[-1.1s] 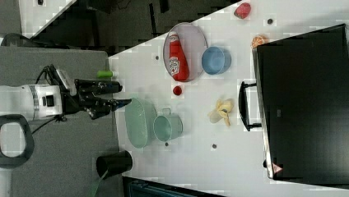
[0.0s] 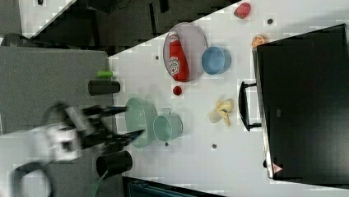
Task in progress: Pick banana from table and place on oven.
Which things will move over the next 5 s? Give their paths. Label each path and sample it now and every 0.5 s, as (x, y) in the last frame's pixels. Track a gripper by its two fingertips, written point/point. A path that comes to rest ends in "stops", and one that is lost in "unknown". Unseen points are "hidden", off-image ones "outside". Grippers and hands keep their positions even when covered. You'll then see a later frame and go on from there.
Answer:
peeled banana plush toy: (221, 111) (221, 111) (221, 111) (218, 110) (213, 109) (207, 107) (186, 110) (213, 112) (239, 113) (258, 112) (277, 112)
black robot gripper: (129, 108)/(145, 130) (162, 106)/(177, 126) (196, 104)/(209, 123) (209, 103)/(220, 119) (208, 104)/(215, 115) (205, 105)/(210, 111) (184, 108)/(189, 115) (209, 109)/(215, 118) (233, 110)/(239, 122) (250, 109)/(260, 123) (267, 107)/(280, 124)

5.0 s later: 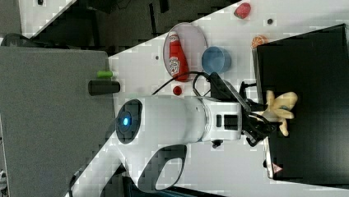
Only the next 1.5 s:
black robot gripper: (268, 107)/(282, 124) (206, 113)/(220, 131) (144, 119)/(159, 138) (82, 125)/(97, 145)

